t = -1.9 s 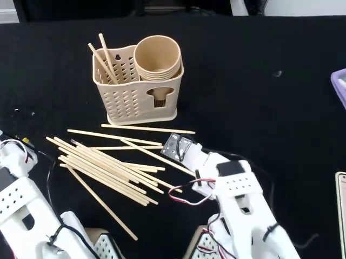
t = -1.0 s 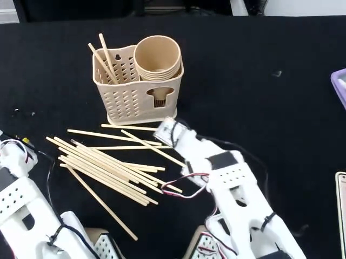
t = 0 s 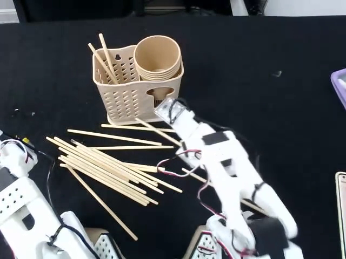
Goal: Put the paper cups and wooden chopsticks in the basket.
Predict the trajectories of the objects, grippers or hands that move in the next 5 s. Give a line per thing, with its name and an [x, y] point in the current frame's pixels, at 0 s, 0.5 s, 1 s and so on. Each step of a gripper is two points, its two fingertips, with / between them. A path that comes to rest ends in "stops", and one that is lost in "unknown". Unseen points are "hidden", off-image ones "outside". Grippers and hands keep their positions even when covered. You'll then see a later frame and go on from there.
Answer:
wooden chopstick: [178, 144] [205, 170] [207, 176] [208, 177] [190, 162] [168, 143] [116, 71] [106, 32] [104, 45] [104, 57] [104, 65]
wooden chopstick: [229, 194] [229, 194] [229, 194] [229, 194] [208, 177] [183, 155] [121, 80] [106, 46] [108, 53] [107, 61] [107, 66]
right gripper: [189, 153]/[192, 148] [211, 177]/[215, 172] [211, 185]/[219, 174] [209, 189]/[219, 176] [193, 173]/[201, 164] [174, 152]/[179, 147] [124, 85]/[132, 80] [99, 36]/[109, 32] [101, 49]/[109, 46] [121, 99]/[135, 94] [131, 143]/[147, 133]

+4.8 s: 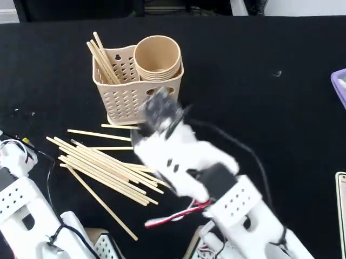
wooden chopstick: [96, 160] [96, 160] [96, 161] [96, 161] [96, 162] [102, 168] [122, 174] [128, 157] [101, 125] [90, 88] [91, 49]
wooden chopstick: [115, 163] [115, 163] [116, 164] [117, 167] [118, 167] [117, 172] [127, 173] [132, 156] [106, 124] [95, 89] [94, 51]
wooden chopstick: [88, 159] [88, 159] [88, 160] [88, 160] [88, 161] [76, 186] [58, 222] stops
wooden chopstick: [136, 170] hidden hidden hidden hidden hidden hidden [130, 178] stops
wooden chopstick: [120, 170] [120, 170] [120, 171] [120, 172] [120, 172] [114, 175] [105, 180] stops
wooden chopstick: [102, 170] [102, 170] [102, 171] [102, 172] [101, 173] [90, 175] [74, 174] stops
wooden chopstick: [112, 180] [112, 180] [112, 181] [111, 182] [111, 183] [109, 185] stops
wooden chopstick: [105, 180] [105, 180] [104, 181] [103, 182] [102, 183] [101, 185] stops
wooden chopstick: [103, 181] [103, 181] [102, 183] [101, 185] [100, 186] [99, 189] stops
wooden chopstick: [99, 177] [99, 177] [99, 177] [99, 177] [99, 178] [95, 182] [91, 186] stops
right gripper: [133, 129]/[150, 122] [128, 163]/[141, 149] [126, 183]/[135, 168] [125, 187]/[132, 173] [120, 191]/[127, 175] [121, 187]/[125, 177] [132, 180]/[135, 174] [141, 165]/[145, 159] [126, 142]/[132, 134] [112, 106]/[119, 99] [98, 61]/[106, 56]

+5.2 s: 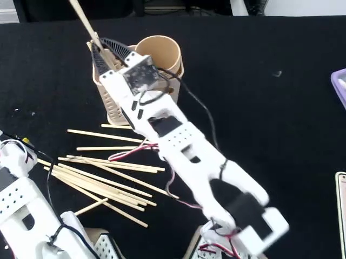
wooden chopstick: [92, 33] [87, 38] [104, 60] [108, 65] stops
wooden chopstick: [94, 36] [90, 41] [103, 65] [105, 70] stops
left gripper: [26, 140]/[16, 141] [26, 140]/[16, 141] [26, 140]/[16, 141] [26, 140]/[16, 141] [46, 150]/[35, 149] [73, 185]/[58, 181] [64, 213]/[49, 203] [61, 217]/[46, 206] [53, 219]/[38, 209] [42, 221]/[26, 213] [43, 220]/[25, 213]
right gripper: [92, 43]/[101, 39] [94, 55]/[101, 51] [98, 64]/[113, 54] [123, 88]/[140, 77] [153, 137]/[169, 128] [165, 146]/[180, 137] stops

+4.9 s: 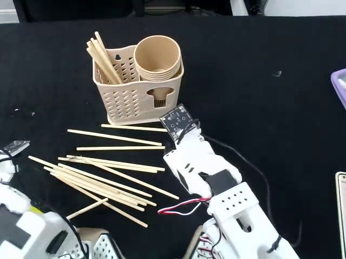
wooden chopstick: [57, 223] [57, 224] [56, 223] [55, 222] [42, 209] [25, 172] [29, 87] [79, 33] [105, 37] [119, 61] [116, 62]
left gripper: [43, 219]/[25, 212] [44, 226]/[27, 219] [42, 230]/[30, 224] [39, 230]/[34, 228] [33, 221]/[28, 219] [23, 188]/[17, 187] [33, 105]/[26, 104] [85, 39]/[78, 41] [110, 39]/[101, 42] [105, 51]/[87, 56] [47, 98]/[30, 103]
right gripper: [167, 145]/[182, 136] [167, 145]/[182, 136] [167, 145]/[182, 136] [167, 145]/[182, 136] [167, 145]/[182, 136] [167, 145]/[182, 136] [167, 145]/[182, 136] [167, 145]/[182, 136] [167, 145]/[182, 136] [165, 146]/[180, 137] [155, 157]/[168, 145]

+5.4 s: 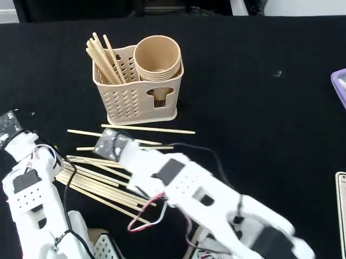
wooden chopstick: [130, 178] [130, 180] [131, 178] [137, 161] [134, 116] [113, 52] [107, 48] [106, 58] [109, 67] stops
wooden chopstick: [108, 165] [108, 172] [109, 171] [113, 148] [112, 96] [102, 34] [97, 30] [94, 42] [99, 74] [101, 79] [101, 79]
wooden chopstick: [106, 178] [106, 179] [107, 173] [108, 166] [106, 169] stops
right gripper: [129, 182]/[137, 166] [125, 183]/[131, 173] [126, 180]/[130, 173] [135, 164]/[139, 158] [132, 122]/[138, 115] [108, 59]/[118, 52] [100, 49]/[110, 43] [99, 53]/[109, 46] [109, 52]/[121, 40] [131, 142]/[143, 128] [121, 195]/[129, 178]

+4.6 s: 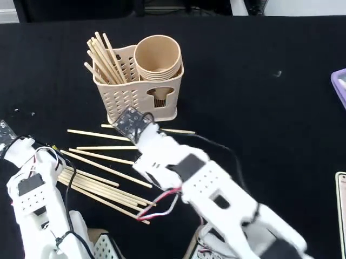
wooden chopstick: [106, 169] [106, 169] [107, 168] [115, 164] [119, 163] stops
wooden chopstick: [74, 169] [74, 169] [75, 167] [79, 160] [80, 158] [80, 158] [80, 158] [80, 158] [80, 158] [80, 158] [76, 164]
wooden chopstick: [109, 187] [109, 187] [111, 183] [125, 167] [137, 155] [141, 153] stops
wooden chopstick: [100, 187] [100, 187] [103, 184] [119, 170] [134, 161] [139, 159] stops
wooden chopstick: [97, 192] [97, 192] [99, 190] [105, 179] [112, 175] [114, 180] [114, 182] [115, 181] [116, 180] [116, 180] [115, 187]
wooden chopstick: [91, 186] [91, 186] [93, 183] [103, 171] [107, 166] [107, 166] [107, 166] [107, 166] [107, 166] [107, 166] [105, 170]
wooden chopstick: [103, 201] [103, 201] [103, 201] [103, 201] [103, 201] [103, 201] [105, 198] [109, 192] [112, 187] [113, 186] [112, 192]
left gripper: [55, 147]/[45, 152] [52, 147]/[42, 153] [39, 149]/[30, 154] stops
right gripper: [136, 165]/[148, 151] [120, 197]/[128, 180] [121, 203]/[127, 186] [138, 185]/[143, 173] [147, 181]/[154, 168] [133, 201]/[139, 183] [123, 208]/[128, 191] [125, 200]/[129, 186] [127, 193]/[131, 182] [121, 191]/[125, 177] [115, 193]/[118, 178]

